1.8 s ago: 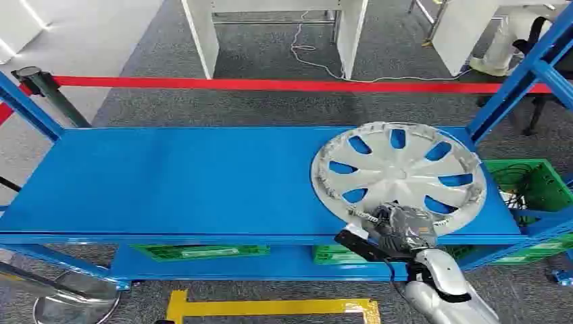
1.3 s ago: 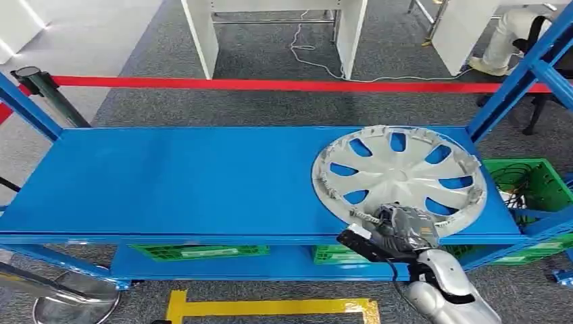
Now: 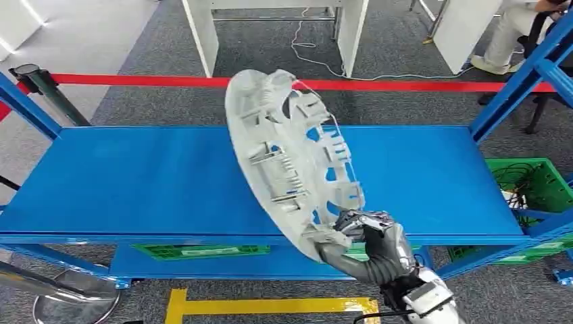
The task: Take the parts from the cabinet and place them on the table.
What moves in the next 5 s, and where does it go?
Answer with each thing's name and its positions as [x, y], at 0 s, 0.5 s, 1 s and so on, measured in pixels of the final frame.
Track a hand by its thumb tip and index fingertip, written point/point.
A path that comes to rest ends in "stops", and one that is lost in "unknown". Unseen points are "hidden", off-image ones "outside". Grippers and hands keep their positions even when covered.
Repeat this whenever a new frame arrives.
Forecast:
gray plastic wheel cover: [294, 166] [300, 192] [317, 196] [331, 199] [329, 199] [329, 199] [328, 198] [326, 196] [332, 193] [334, 193] [328, 195]
right robot hand: [312, 235]/[335, 227] [340, 266]/[351, 233] [351, 275]/[364, 237] [359, 281]/[373, 240] [355, 279]/[369, 238] [355, 279]/[369, 238] [354, 279]/[368, 238] [349, 276]/[364, 236] [345, 270]/[362, 233] stops

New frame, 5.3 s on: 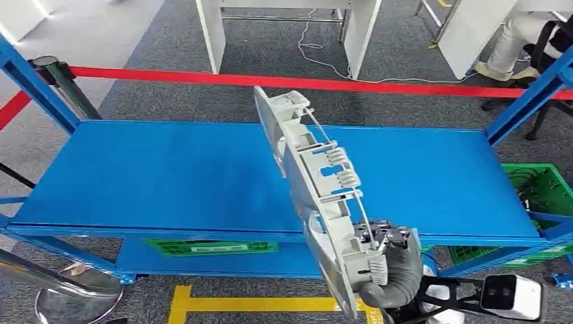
gray plastic wheel cover: [318, 199] [326, 197] [336, 192] [336, 190] [330, 190] [310, 195] [323, 188] [303, 198] [309, 193] [315, 193] [321, 195]
right robot hand: [341, 270]/[355, 234] [343, 270]/[357, 233] [343, 269]/[360, 231] [340, 268]/[358, 230] [337, 267]/[354, 230] [331, 267]/[344, 232] [333, 265]/[348, 230] [329, 268]/[339, 232] [327, 266]/[341, 231] [327, 266]/[343, 232] [328, 267]/[345, 235]

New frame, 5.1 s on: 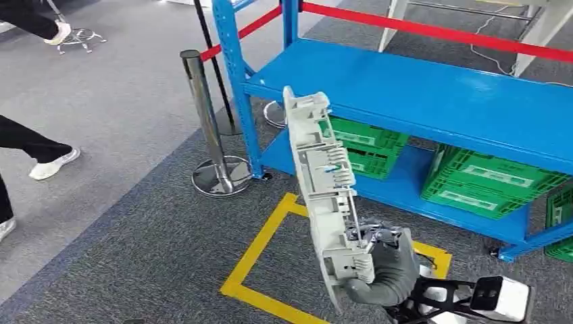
gray plastic wheel cover: [322, 195] [306, 204] [290, 214] [283, 218] [296, 218] [303, 221] [310, 219] [316, 218] [321, 212] [292, 218] [291, 216]
right robot hand: [329, 268]/[346, 235] [321, 277]/[335, 244] [314, 286]/[324, 252] [313, 291]/[322, 257] [322, 291]/[330, 256] [339, 296]/[346, 259] [347, 296]/[356, 259] [355, 296]/[365, 259] [344, 293]/[356, 256] [335, 293]/[343, 259] [319, 289]/[327, 256]

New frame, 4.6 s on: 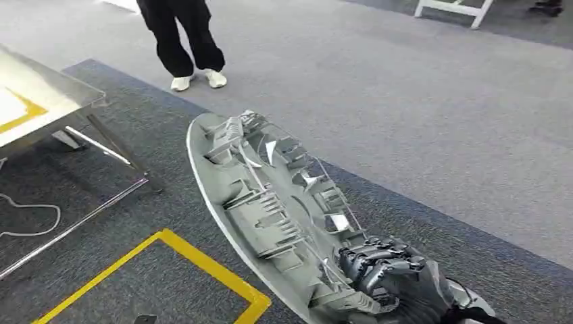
gray plastic wheel cover: [282, 220] [294, 215] [252, 212] [283, 203] [276, 204] [313, 206] [235, 236] [263, 222] [298, 207] [354, 185] [406, 168]
right robot hand: [333, 294]/[340, 260] [316, 288]/[323, 255] [302, 277]/[312, 243] [313, 278]/[325, 242] [318, 281]/[330, 244] [323, 291]/[335, 253] [308, 300]/[317, 268] [322, 289]/[334, 256] [340, 277]/[355, 243] [373, 259]/[396, 228] [403, 243]/[432, 216]

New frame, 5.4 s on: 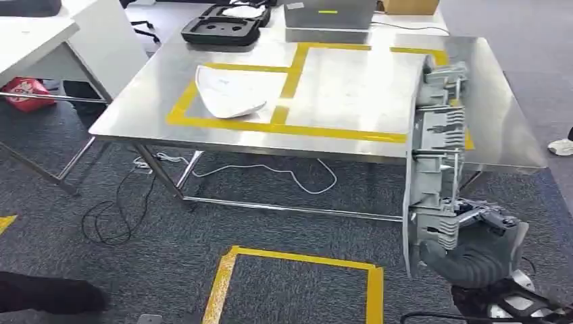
gray plastic wheel cover: [434, 165] [441, 161] [418, 169] [386, 171] [388, 174] [379, 177] [363, 180] [368, 181] [363, 182] [345, 175] [346, 165]
right robot hand: [415, 239]/[449, 212] [426, 239]/[457, 213] [403, 229]/[430, 208] [385, 222]/[407, 206] [381, 221]/[399, 204] [375, 223]/[391, 207] [369, 226]/[383, 212] [367, 225]/[382, 212] [365, 225]/[379, 212] [354, 215]/[364, 203] [337, 194]/[340, 185]

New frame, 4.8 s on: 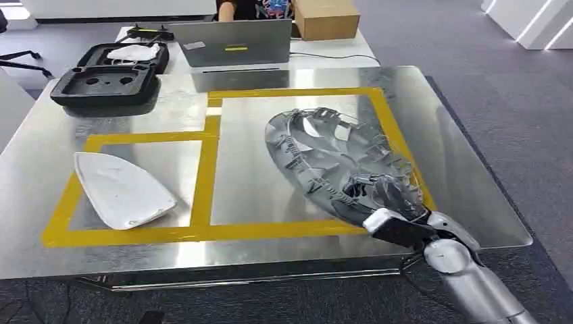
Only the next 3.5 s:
gray plastic wheel cover: [343, 168] [351, 160] [352, 164] [303, 169] [288, 173] [294, 171] stops
right robot hand: [342, 200]/[346, 190] [330, 186]/[331, 179] [320, 187]/[321, 181] [272, 191]/[269, 182] [257, 193]/[243, 177] [273, 190]/[259, 173] [288, 187]/[273, 169] [301, 185]/[284, 167]

